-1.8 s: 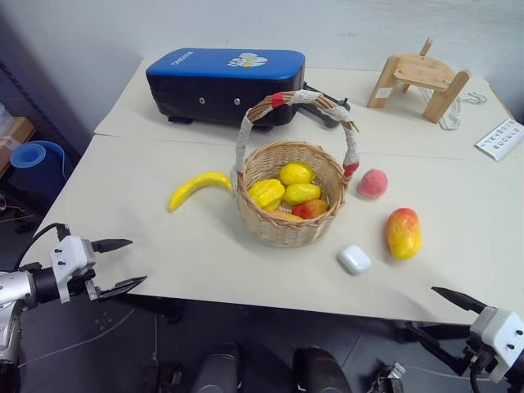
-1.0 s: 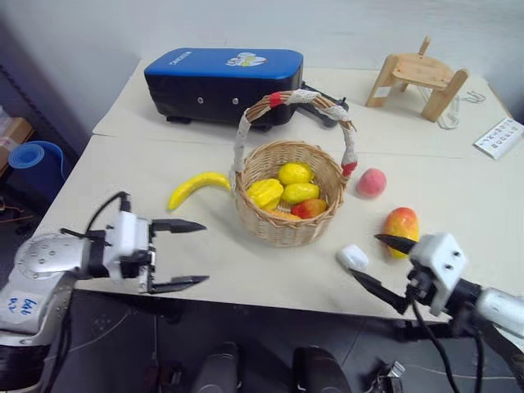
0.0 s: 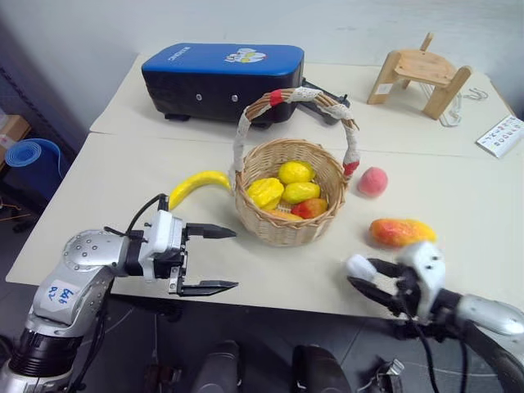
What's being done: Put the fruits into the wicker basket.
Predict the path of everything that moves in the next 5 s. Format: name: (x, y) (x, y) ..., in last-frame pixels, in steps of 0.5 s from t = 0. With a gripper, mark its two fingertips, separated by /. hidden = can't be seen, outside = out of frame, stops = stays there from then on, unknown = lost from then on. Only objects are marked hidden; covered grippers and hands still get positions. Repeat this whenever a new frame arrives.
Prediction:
white earbud case: (361, 268) (458, 243) (493, 230) (493, 233) (494, 235) (492, 235) (491, 234) (497, 238) stops
yellow banana: (197, 183) (193, 185) (187, 186) (187, 186) (182, 187) (166, 189) (149, 191) (181, 196) (225, 187) (269, 178) (281, 177)
red and yellow mango: (402, 233) (395, 227) (388, 224) (389, 225) stops
pink peach: (373, 182) (366, 178) (359, 176) (360, 178) stops
wicker basket: (292, 180) (284, 179) (277, 179) (279, 179) (282, 179) stops
left gripper: (237, 235)/(239, 283) (253, 217)/(256, 266) (226, 208)/(232, 252) (119, 219)/(141, 244) (73, 222)/(100, 236) (97, 208)/(115, 222) (121, 195)/(131, 208) (162, 190)/(169, 209) (194, 179)/(200, 211) (226, 168)/(231, 213) (210, 184)/(215, 228)
right gripper: (364, 260)/(346, 278) (459, 237)/(441, 249) (505, 206)/(472, 224) (409, 215)/(378, 251) (344, 219)/(317, 262) (351, 212)/(323, 252) (358, 205)/(328, 243) (378, 206)/(345, 241) (412, 219)/(374, 249) (446, 232)/(402, 256) (457, 246)/(421, 270)

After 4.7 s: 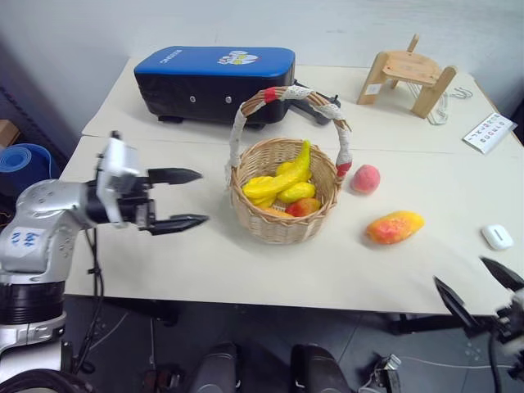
white earbud case: (497, 237) (494, 235) (490, 233) (488, 232) hidden hidden hidden (481, 223) hidden hidden hidden
yellow banana: (282, 177) (279, 177) (276, 176) (273, 176) (270, 176) (272, 176) (275, 176) (268, 175) (273, 175) (271, 175) (269, 174)
red and yellow mango: (395, 227) (392, 226) (390, 224) (380, 222) (335, 208) (281, 168) (281, 199) (275, 198) stops
pink peach: (366, 179) (363, 178) (360, 177) (357, 177) (354, 175) hidden (358, 176) (350, 174) (357, 175) (361, 168) (365, 162)
wicker basket: (286, 178) (283, 178) (280, 178) (277, 178) (273, 178) (277, 177) (278, 178) (270, 178) stops
left gripper: (202, 175)/(209, 217) (216, 189)/(220, 235) (229, 203)/(231, 252) (235, 212)/(235, 263) (210, 208)/(216, 254) (194, 198)/(204, 238) (198, 186)/(209, 227) (215, 158)/(228, 200) (216, 166)/(230, 205) (214, 169)/(228, 206) (211, 171)/(226, 208)
right gripper: (480, 257)/(433, 277) (441, 239)/(414, 265) (403, 220)/(394, 253) (373, 207)/(375, 241) (336, 193)/(330, 226) (296, 161)/(277, 188) (349, 207)/(337, 240) (454, 235)/(416, 251) (399, 141)/(363, 156) (389, 142)/(360, 156) (380, 143)/(356, 156)

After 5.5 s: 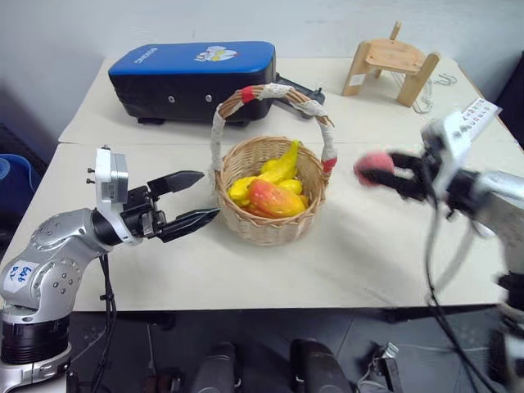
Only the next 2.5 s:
white earbud case: (484, 223) (484, 223) (483, 222) (486, 224) (490, 227) (494, 231)
yellow banana: (268, 174) (266, 173) (264, 172) (283, 167) (316, 159) (348, 151)
red and yellow mango: (277, 199) (278, 199) (280, 198) (295, 192) (319, 183) (343, 174)
pink peach: (374, 169) (335, 170) (296, 172) (312, 172) (349, 173) (386, 174)
wicker basket: (271, 178) (271, 177) (271, 177) (291, 170) (325, 160) (359, 149)
right gripper: (381, 156)/(358, 171) (342, 172)/(322, 199) (303, 188)/(287, 226) (331, 186)/(320, 217) (362, 164)/(355, 184) (393, 142)/(389, 150)

